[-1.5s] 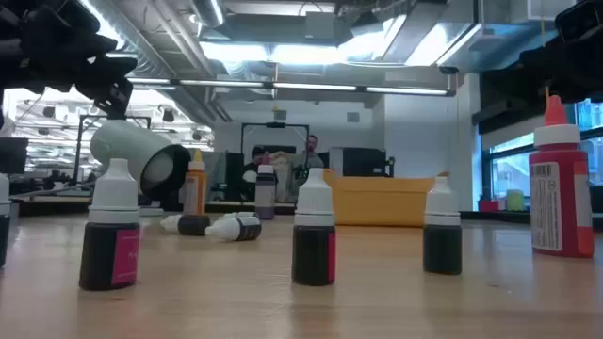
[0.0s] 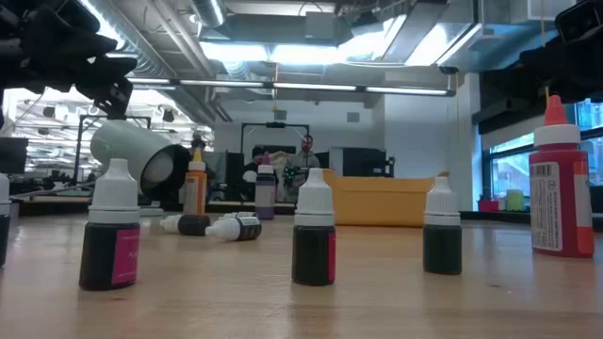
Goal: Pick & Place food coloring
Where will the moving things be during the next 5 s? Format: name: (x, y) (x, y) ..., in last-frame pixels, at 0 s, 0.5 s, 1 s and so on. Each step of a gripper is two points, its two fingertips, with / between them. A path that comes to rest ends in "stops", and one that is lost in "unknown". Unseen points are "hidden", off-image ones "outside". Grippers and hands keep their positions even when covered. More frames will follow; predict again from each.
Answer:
robot's left gripper: (134, 64)/(116, 48) (134, 64)/(116, 48) (134, 64)/(117, 48) (134, 64)/(116, 48) (134, 64)/(116, 48) (153, 74)/(142, 61) (165, 64)/(166, 51) (169, 23)/(167, 8) (240, 52)/(243, 46) (284, 65)/(290, 60) (285, 72)/(296, 61)
robot's right gripper: (518, 61)/(481, 79) (518, 61)/(481, 79) (525, 44)/(485, 72) (497, 35)/(473, 73) (478, 50)/(468, 85) (476, 53)/(468, 84) (469, 74)/(476, 99) stops

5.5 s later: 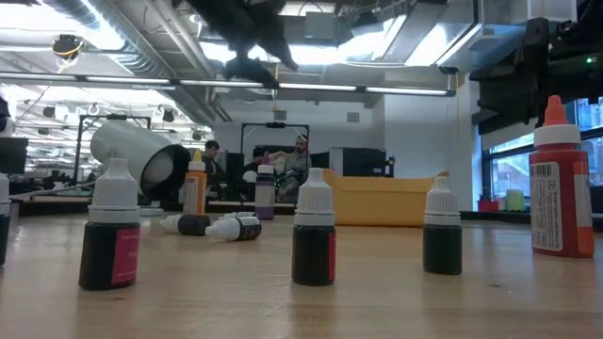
purple food coloring bottle: (265, 189) (265, 189) (265, 189) (264, 189) (263, 189) (277, 167) (334, 107) (334, 153) (333, 180) (335, 183) (340, 181)
robot's left gripper: (281, 90)/(297, 72) (264, 137)/(284, 131) (257, 167)/(278, 164) (253, 176)/(274, 175) (257, 177)/(270, 176) (274, 146)/(283, 144) (326, 96)/(333, 89) (329, 141)/(336, 137) (326, 169)/(335, 167) (330, 166)/(339, 165) (332, 165)/(342, 163)

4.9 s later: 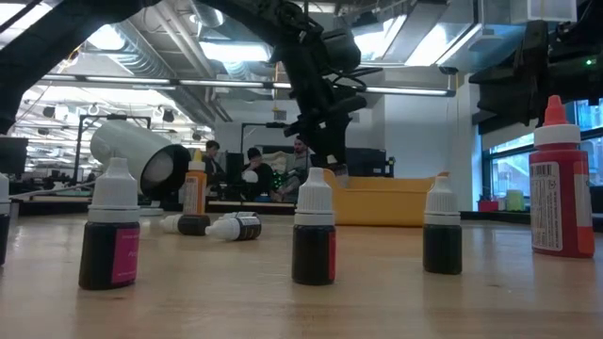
robot's left gripper: (332, 165)/(342, 163) (329, 166)/(338, 165) (329, 166)/(339, 165) (327, 167)/(336, 166) (326, 167)/(338, 165) (328, 157)/(340, 154) (338, 154)/(350, 149) (341, 153)/(353, 147) (347, 149)/(361, 144) (349, 148)/(361, 144) (392, 141)/(395, 142)

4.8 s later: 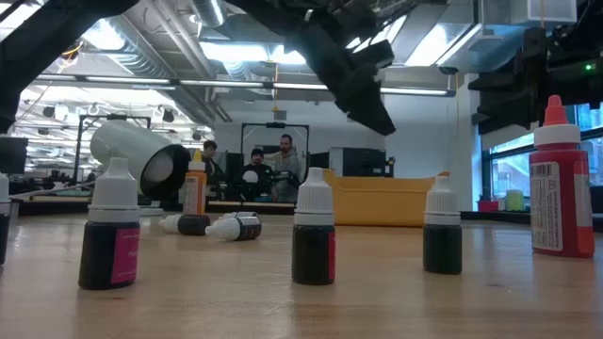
purple food coloring bottle: hidden hidden hidden hidden hidden (372, 89) (399, 32) (409, 21) (407, 13) (403, 7) (403, 5)
robot's left gripper: (389, 134)/(394, 133) (384, 173)/(387, 176) (377, 198)/(379, 205) (370, 210)/(372, 217) (370, 209)/(371, 213) (388, 83)/(392, 77) (415, 25)/(416, 8) (430, 9)/outside outside outside outside
robot's right gripper: (467, 88)/(476, 110) (467, 90)/(476, 111) (467, 92)/(476, 112) (466, 93)/(476, 113) (466, 93)/(476, 113) (468, 66)/(470, 93) outside/(472, 13) outside outside outside outside

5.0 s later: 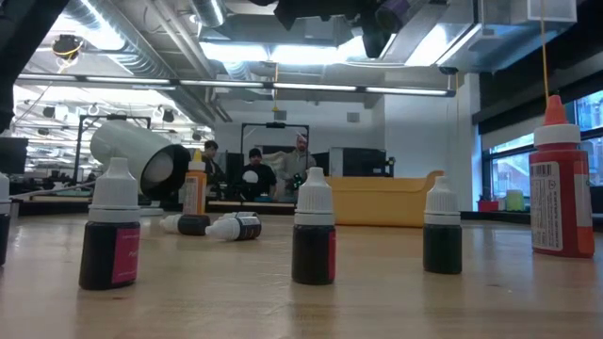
purple food coloring bottle: (403, 5) (405, 61) (406, 116) (406, 163) (403, 174) (400, 184) stops
robot's left gripper: outside (392, 31)/outside (352, 88)/(360, 67) (341, 98)/(350, 80) (303, 113)/(313, 101) (289, 75)/(300, 58) (284, 67)/(294, 48) (284, 67)/(294, 48) (276, 75)/(285, 58) (278, 73)/(283, 60) (245, 98)/(250, 91)
robot's right gripper: outside outside (419, 89)/(415, 94) (409, 151)/(408, 153) (399, 160)/(400, 162) (400, 161)/(401, 163) (399, 169)/(400, 171) (398, 169)/(400, 171) (385, 129)/(389, 134) (389, 49)/(393, 60) (394, 66)/(398, 77)

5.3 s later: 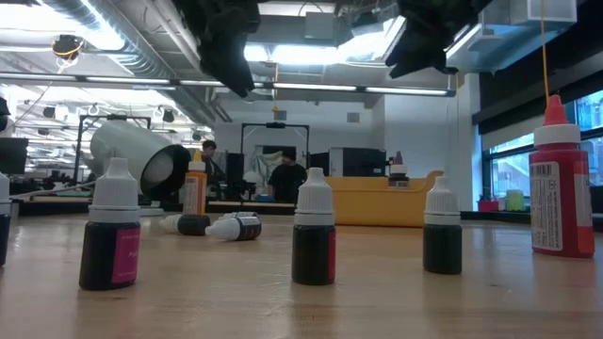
orange food coloring bottle: (195, 187) (195, 187) (195, 187) (195, 187) (195, 187) (195, 186) (197, 186) (206, 182) (257, 146) (316, 124) (336, 140)
robot's left gripper: (246, 97)/(252, 91) (235, 108)/(242, 98) (213, 121)/(233, 113) (201, 154)/(226, 153) (192, 172)/(216, 175) (193, 175)/(212, 177) (191, 176)/(208, 177) (194, 176)/(205, 177) (257, 121)/(266, 116) (318, 110)/(327, 105) (326, 145)/(334, 143)
robot's right gripper: (386, 66)/(390, 78) (383, 65)/(388, 77) (383, 65)/(388, 77) (383, 65)/(388, 77) (383, 65)/(388, 77) (383, 65)/(388, 77) (383, 65)/(388, 77) (383, 65)/(388, 77) (384, 66)/(388, 77) (386, 68)/(390, 79) (399, 80)/(403, 90)

